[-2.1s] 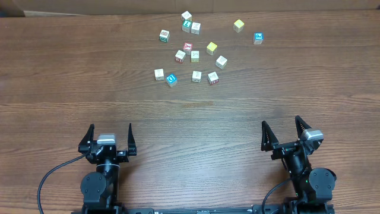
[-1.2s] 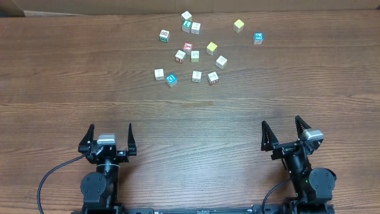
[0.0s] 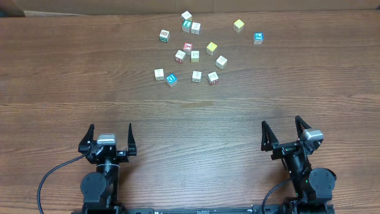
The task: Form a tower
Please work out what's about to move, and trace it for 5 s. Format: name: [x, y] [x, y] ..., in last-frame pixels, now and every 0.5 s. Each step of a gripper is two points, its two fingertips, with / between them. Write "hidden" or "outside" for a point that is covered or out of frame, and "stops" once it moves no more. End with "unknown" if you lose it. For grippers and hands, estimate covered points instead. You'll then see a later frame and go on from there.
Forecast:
robot's left gripper: [94, 126]/[127, 125] [94, 126]/[127, 125] [94, 126]/[127, 125] [94, 126]/[127, 125] [93, 127]/[126, 125] [79, 118]/[118, 116] [71, 43]/[114, 45] [105, 42]/[135, 44] [141, 76]/[141, 76] [160, 81]/[160, 81] [169, 88]/[170, 88]

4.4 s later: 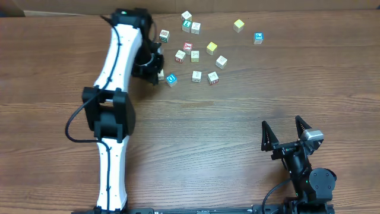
blue letter D block: [172, 80] hidden hidden [176, 73] [176, 73] [176, 73] [176, 73] [176, 73] [176, 73] hidden hidden
robot's left gripper: [156, 82]/[156, 82] [169, 85]/[170, 85] [172, 78]/[175, 78] [176, 54]/[176, 54] [181, 39]/[187, 40] [177, 52]/[188, 54] [170, 52]/[177, 54] [162, 38]/[173, 39] [184, 50]/[186, 50] [191, 56]/[195, 57] [189, 40]/[199, 42]

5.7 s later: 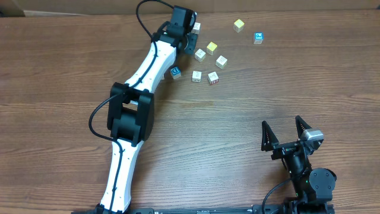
red letter Y block: hidden hidden hidden hidden hidden hidden hidden [173, 57] [176, 76] [181, 107] [192, 117]
robot's left gripper: [179, 38]/[191, 41] [183, 39]/[194, 43] [184, 41]/[193, 44] [183, 43]/[193, 46] [184, 45]/[192, 48] [186, 38]/[191, 40] [179, 29]/[185, 30] [167, 51]/[173, 52] [179, 68]/[185, 69] [179, 103]/[184, 104] [190, 113]/[195, 113]

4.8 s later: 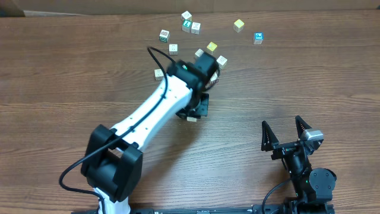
robot's left gripper: [190, 113]/[195, 113] [187, 112]/[192, 112] [187, 112]/[192, 111] [186, 112]/[194, 111] [188, 113]/[195, 113] [189, 113]/[195, 113] [186, 114]/[198, 113] [170, 78]/[185, 74] [92, 73]/[107, 62] [92, 74]/[93, 73] [135, 61]/[149, 54]

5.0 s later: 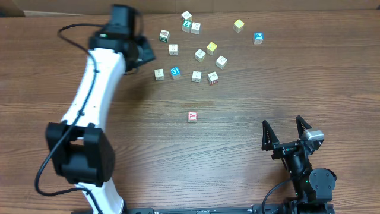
robot's left gripper: [135, 61]/[149, 54] [167, 63]/[177, 60] [167, 70]/[180, 67] [168, 72]/[178, 69] [170, 70]/[177, 68] [171, 71]/[177, 70] [171, 76]/[177, 75] [192, 109]/[198, 109] [188, 113]/[194, 113] [189, 110]/[196, 110] [188, 108]/[194, 108]

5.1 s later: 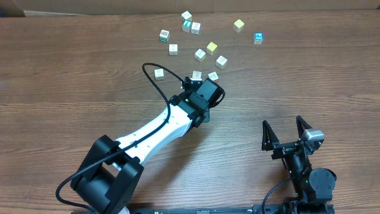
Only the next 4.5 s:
robot's left gripper: [188, 108]/[194, 108] [188, 110]/[194, 110] [188, 109]/[195, 109] [188, 109]/[196, 109] [188, 110]/[196, 110] [186, 110]/[197, 110] [174, 81]/[188, 78] [111, 69]/[114, 67] [84, 90]/[106, 70] [84, 90]/[106, 70]
robot's right gripper: [265, 120]/[294, 115] [265, 120]/[294, 115] [265, 120]/[294, 115] [265, 120]/[294, 115] [265, 120]/[294, 115] [265, 120]/[294, 115] [265, 120]/[294, 115] [265, 120]/[294, 114] [264, 120]/[293, 112] [292, 61]/[329, 57]

